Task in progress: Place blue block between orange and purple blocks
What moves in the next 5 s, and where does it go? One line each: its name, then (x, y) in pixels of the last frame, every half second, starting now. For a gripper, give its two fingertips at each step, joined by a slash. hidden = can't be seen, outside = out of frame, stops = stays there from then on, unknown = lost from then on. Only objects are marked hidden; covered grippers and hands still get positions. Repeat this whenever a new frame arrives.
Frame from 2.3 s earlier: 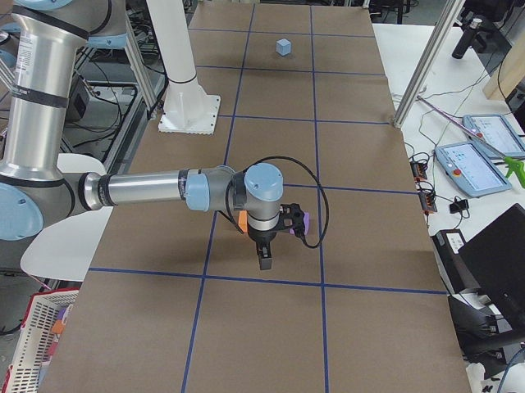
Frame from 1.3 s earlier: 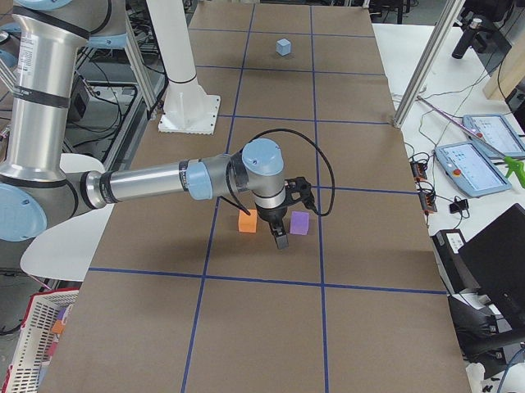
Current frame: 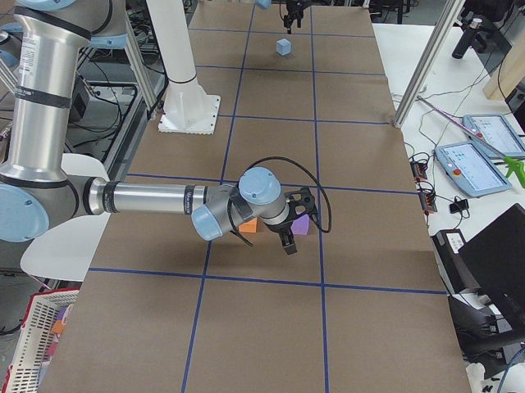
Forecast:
light blue block: (283, 47) (283, 47) (283, 47) (283, 48) (286, 53) (288, 58) (289, 67) (287, 88) (284, 108) (284, 113) (284, 113)
robot's left gripper: (299, 32)/(290, 37) (291, 45)/(280, 51) (287, 47)/(276, 53) (286, 48)/(275, 53) (285, 50)/(278, 54) (288, 53)/(284, 57) (287, 70)/(285, 74) (284, 100)/(284, 106) (283, 110)/(283, 118) (287, 102)/(286, 114) (301, 65)/(297, 76)
robot's right gripper: (285, 221)/(293, 247) (285, 220)/(293, 247) (285, 220)/(293, 247) (285, 220)/(293, 247) (285, 220)/(293, 247) (285, 220)/(293, 246) (285, 220)/(293, 246) (286, 220)/(294, 246) (286, 219)/(294, 246) (286, 218)/(294, 244) (289, 193)/(295, 219)

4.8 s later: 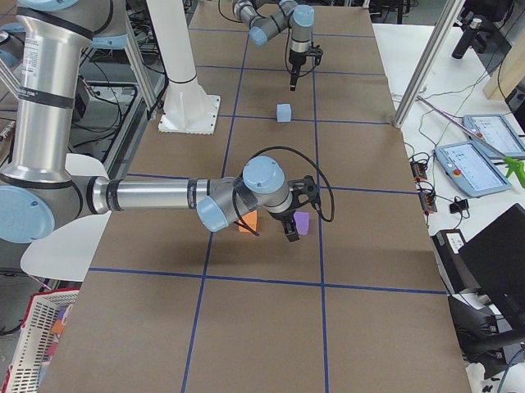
light blue block: (284, 113) (284, 113) (284, 113) (284, 113) (284, 113) (284, 113) (284, 113) (284, 113) (288, 129) (293, 148) (298, 167)
robot's left gripper: (296, 81)/(293, 92) (313, 33)/(308, 43) (312, 9)/(310, 19) outside/(302, 1) outside outside stops
robot's right gripper: (287, 207)/(295, 233) (296, 159)/(300, 184) (301, 115)/(302, 137) (291, 88)/(290, 105) (284, 88)/(283, 102) (281, 97)/(281, 109) (282, 104)/(283, 116) (281, 108)/(282, 118) (288, 108)/(288, 115) (303, 117)/(304, 127) (296, 159)/(296, 170)

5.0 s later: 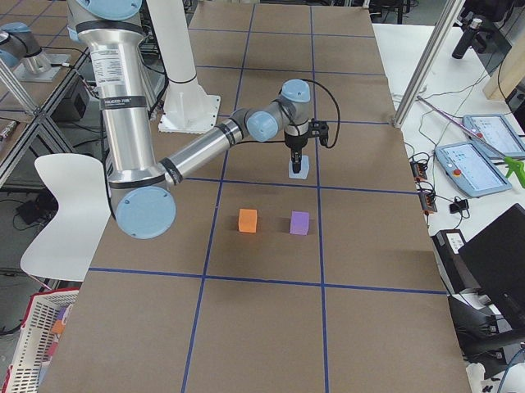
light blue block: (299, 167) (278, 201) (276, 212) (275, 218) (275, 219) (275, 220) hidden hidden hidden hidden hidden
robot's right gripper: (296, 160)/(296, 171) (276, 197)/(274, 209) (276, 207)/(274, 220) (274, 212)/(272, 224) (275, 208)/(274, 226) (282, 215)/(284, 238) (277, 235)/(282, 261) (272, 237)/(277, 264) stops

